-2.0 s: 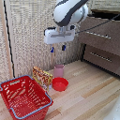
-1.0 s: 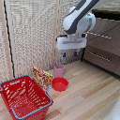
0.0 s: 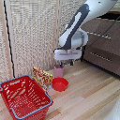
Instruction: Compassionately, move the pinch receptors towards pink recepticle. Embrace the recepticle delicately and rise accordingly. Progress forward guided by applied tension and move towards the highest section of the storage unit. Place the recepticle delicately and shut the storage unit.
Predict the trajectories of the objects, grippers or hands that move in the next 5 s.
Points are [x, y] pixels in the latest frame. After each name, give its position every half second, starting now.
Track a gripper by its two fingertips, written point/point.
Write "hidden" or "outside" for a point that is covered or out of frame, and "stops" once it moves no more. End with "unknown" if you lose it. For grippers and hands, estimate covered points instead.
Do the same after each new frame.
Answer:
pink cup: [59, 71] [59, 71] [59, 71] [59, 69] [60, 64] [61, 57] [62, 45] [63, 32] [67, 17] [72, 4] [81, 0]
gripper: [72, 65]/[62, 66] [71, 69]/[62, 70] [69, 71]/[62, 71] [66, 71]/[64, 71] [65, 67]/[65, 67] [66, 57]/[66, 57] [67, 46]/[67, 46] [69, 32]/[68, 32] [73, 16]/[73, 16] [79, 1]/[79, 1] outside

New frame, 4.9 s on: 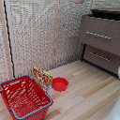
pink cup: [78, 0] [91, 0] [100, 1] [102, 6] [100, 21] hidden hidden hidden hidden hidden hidden
gripper: outside outside outside [111, 4]/[111, 4] [108, 12]/[105, 12] [106, 13]/[95, 15] [106, 8]/[93, 11] outside/[99, 5] outside/[104, 1] outside/[104, 7] [109, 10]/[97, 19]

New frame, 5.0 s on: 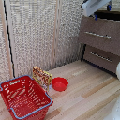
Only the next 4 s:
brown fabric drawer with metal handle: [101, 33] [101, 33] [101, 33] [101, 33] [101, 33] [101, 33] [102, 32] [104, 32] [106, 31]
gripper: [109, 10]/[97, 19] [107, 13]/[96, 22] [104, 13]/[94, 24] [101, 16]/[92, 27] [97, 21]/[91, 33] [93, 30]/[89, 41] [96, 29]/[92, 39] [98, 27]/[96, 31] [99, 29]/[98, 31]

